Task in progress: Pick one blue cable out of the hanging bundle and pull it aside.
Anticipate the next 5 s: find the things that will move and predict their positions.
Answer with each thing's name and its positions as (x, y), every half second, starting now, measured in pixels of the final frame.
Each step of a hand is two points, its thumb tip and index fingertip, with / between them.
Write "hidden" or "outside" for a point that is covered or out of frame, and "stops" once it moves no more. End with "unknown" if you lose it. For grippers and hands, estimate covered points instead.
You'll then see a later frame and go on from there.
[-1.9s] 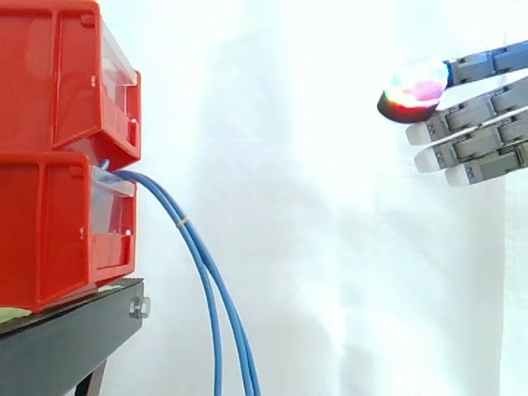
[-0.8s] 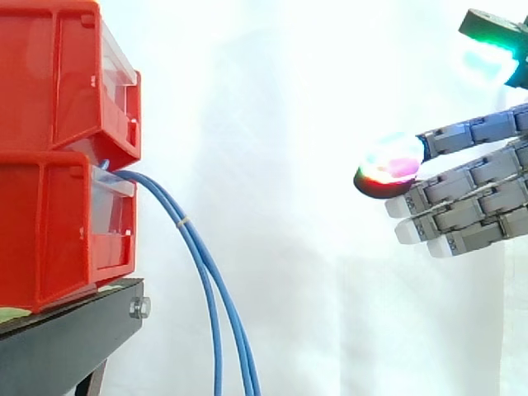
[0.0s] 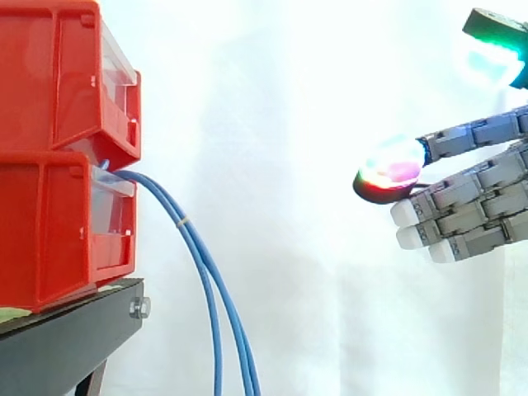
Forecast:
five-fingered robot hand: (456, 49)/(360, 169) (458, 52)/(361, 172) (458, 53)/(362, 172) (464, 40)/(358, 168) (451, 60)/(339, 190) (426, 100)/(309, 228) (393, 143)/(280, 266) (361, 186)/(251, 304) (314, 210)/(200, 329) (257, 223)/(134, 346) (227, 220)/(114, 336)

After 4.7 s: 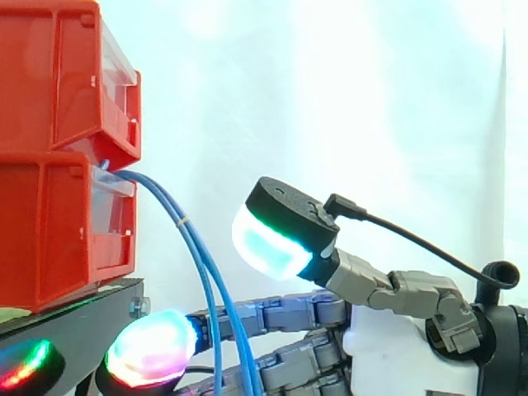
blue cable: (210, 266) (213, 265) (216, 263) (219, 262) (217, 263) (214, 263) (211, 264) (217, 260) (227, 257) (241, 247) (257, 231)
blue cable: (207, 266) (210, 265) (213, 264) (216, 263) (214, 263) (212, 263) (210, 263) (215, 259) (225, 255) (239, 245) (256, 230)
blue cable with tape: (198, 260) (203, 260) (208, 260) (213, 260) (198, 263) (184, 265) (169, 268) (169, 269) (166, 269) stops
five-fingered robot hand: (234, 228)/(108, 352) (222, 216)/(117, 325) (211, 203)/(127, 297) (199, 191)/(136, 269) (197, 196)/(136, 277) (194, 201)/(137, 286) (192, 205)/(137, 295) (194, 197)/(150, 273) (208, 205)/(174, 275) (219, 198)/(192, 266) (225, 173)/(205, 240)

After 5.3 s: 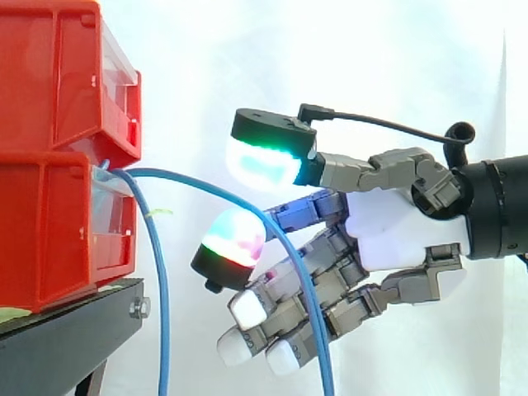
blue cable: (266, 221) (270, 216) (279, 195) (279, 198) (280, 198) (280, 197) (282, 197) (285, 198) (287, 198) (288, 196) (295, 191)
blue cable: (266, 221) (268, 216) (276, 196) (277, 198) (278, 198) (278, 197) (281, 197) (284, 198) (286, 198) (287, 196) (294, 192)
five-fingered robot hand: (228, 158)/(213, 224) (229, 177)/(217, 219) (248, 172)/(225, 195) (244, 154)/(232, 201) (242, 151)/(234, 202) (242, 159)/(234, 202) (242, 162)/(235, 202) (246, 149)/(241, 203) (248, 149)/(244, 204) (249, 164)/(246, 202) (254, 154)/(248, 192)

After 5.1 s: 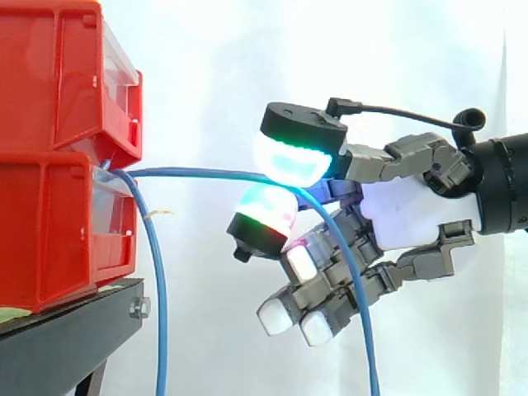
blue cable: (296, 190) (292, 177) (286, 168) (290, 178) (295, 180) (301, 170) (299, 154) (307, 167) (303, 168) stops
blue cable: (295, 191) (290, 178) (285, 169) (285, 182) (278, 204) (292, 202) (292, 181) (301, 196) (298, 198) (298, 195) (297, 193)
five-fingered robot hand: (255, 152)/(248, 190) (262, 131)/(247, 179) (257, 124)/(248, 172) (255, 152)/(253, 180) (272, 163)/(257, 180) (264, 100)/(263, 171) (258, 128)/(264, 160) (264, 143)/(271, 170) (259, 137)/(271, 173) (262, 148)/(271, 173) (264, 147)/(273, 171)

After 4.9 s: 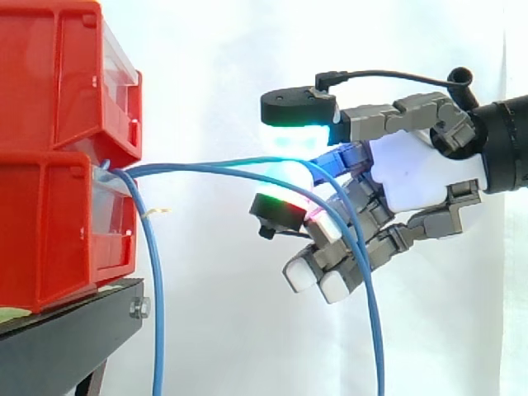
blue cable: (299, 162) (314, 178) (304, 196) (299, 219) (295, 243) (290, 266) (281, 297) (289, 296) stops
blue cable: (295, 189) (304, 207) (227, 252) (220, 253) (213, 254) (205, 256) (206, 258) (206, 258) (204, 258) (199, 258) (199, 258)
five-fingered robot hand: (262, 143)/(271, 167) (275, 163)/(285, 186) (274, 181)/(283, 204) (282, 207)/(288, 232) (290, 233)/(294, 259) (298, 259)/(299, 287) (378, 369)/(386, 393) (376, 348)/(385, 375) (360, 319)/(368, 344) (357, 314)/(365, 338) (357, 314)/(365, 338)

